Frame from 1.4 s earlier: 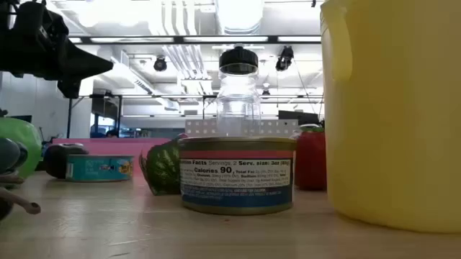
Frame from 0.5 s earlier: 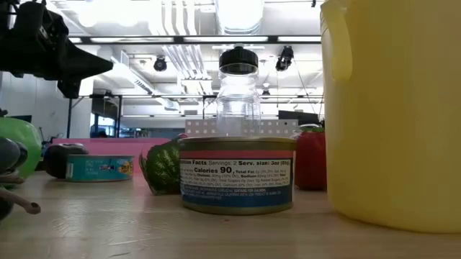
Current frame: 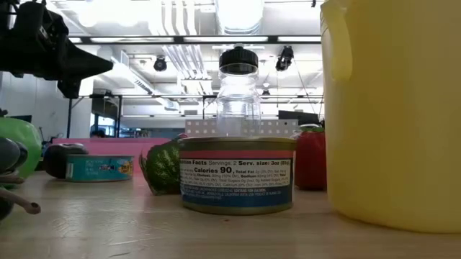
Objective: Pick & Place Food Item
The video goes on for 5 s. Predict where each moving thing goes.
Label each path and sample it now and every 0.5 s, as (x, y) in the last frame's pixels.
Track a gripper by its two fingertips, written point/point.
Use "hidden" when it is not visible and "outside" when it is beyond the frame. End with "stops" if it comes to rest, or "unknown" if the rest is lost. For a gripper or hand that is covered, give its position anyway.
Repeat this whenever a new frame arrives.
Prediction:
robot's right gripper: (395, 15)/(395, 15) outside outside outside outside outside outside (362, 21)/(372, 28) (356, 39)/(369, 43) (357, 53)/(369, 54) (363, 62)/(375, 62)

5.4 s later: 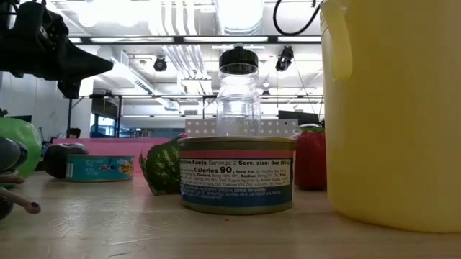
robot's right gripper: (369, 69)/(380, 69) (367, 72)/(377, 72) (368, 73)/(376, 73) (368, 76)/(374, 75) (369, 76)/(374, 75) (370, 75)/(374, 75) (372, 70)/(376, 70) (365, 57)/(369, 58) (357, 37)/(361, 38) (343, 18)/(347, 21) (341, 38)/(345, 39)

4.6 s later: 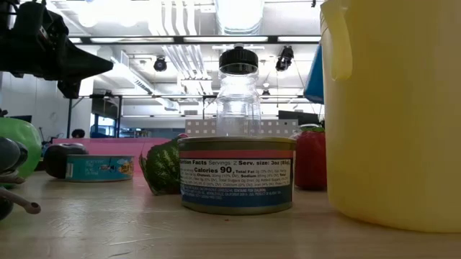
robot's right gripper: (341, 19)/(345, 21) (341, 45)/(345, 46) (347, 73)/(350, 72) (350, 85)/(353, 84) (356, 95)/(359, 95) (355, 98)/(358, 98) (355, 100)/(360, 99) (353, 100)/(362, 98) (349, 97)/(361, 95) (338, 68)/(350, 68) (314, 30)/(324, 33)

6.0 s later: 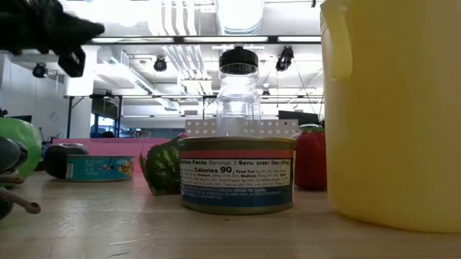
robot's left gripper: (103, 27)/(103, 26) (118, 12)/(118, 11) (136, 19)/(136, 19) (131, 6)/(131, 6) stops
robot's right gripper: outside outside outside (325, 37)/(328, 39) (360, 69)/(361, 71) (360, 60)/(363, 66) (367, 61)/(377, 75) (396, 85)/(407, 98) stops

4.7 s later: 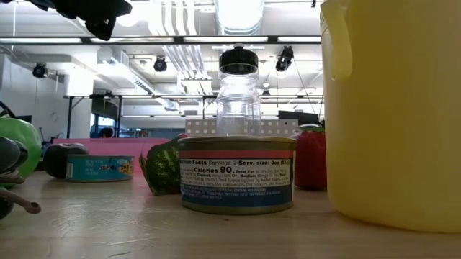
robot's left gripper: (131, 10)/(130, 9) (131, 10)/(130, 9) (128, 17)/(128, 17) (127, 24)/(127, 24) (116, 52)/(116, 52) (113, 59)/(113, 59) (121, 31)/(121, 30) (122, 27)/(122, 26) stops
robot's right gripper: (395, 85)/(405, 98) (395, 85)/(404, 99) (412, 129)/(415, 134) (415, 154)/(413, 152) (413, 158)/(411, 156) (416, 160)/(411, 157) (422, 169)/(417, 164) (410, 181)/(412, 176) (410, 182)/(412, 178) (415, 183)/(415, 179) (415, 183)/(416, 180)

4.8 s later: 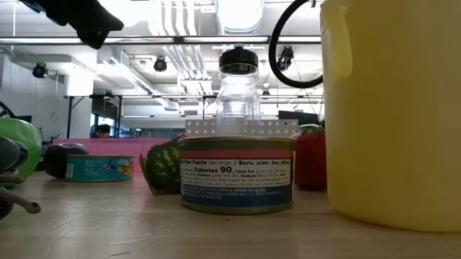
dark round fruit: hidden hidden hidden hidden (285, 38) (278, 62) (267, 103) (265, 112) hidden hidden hidden
robot's right gripper: (416, 184)/(416, 180) (406, 179)/(410, 177) (375, 88)/(381, 93) (310, 23)/(322, 30) (281, 38)/(294, 40) (259, 74)/(271, 77) (259, 115)/(270, 115) (259, 121)/(270, 121) (258, 122)/(272, 122) (258, 117)/(274, 117) (250, 56)/(266, 61)

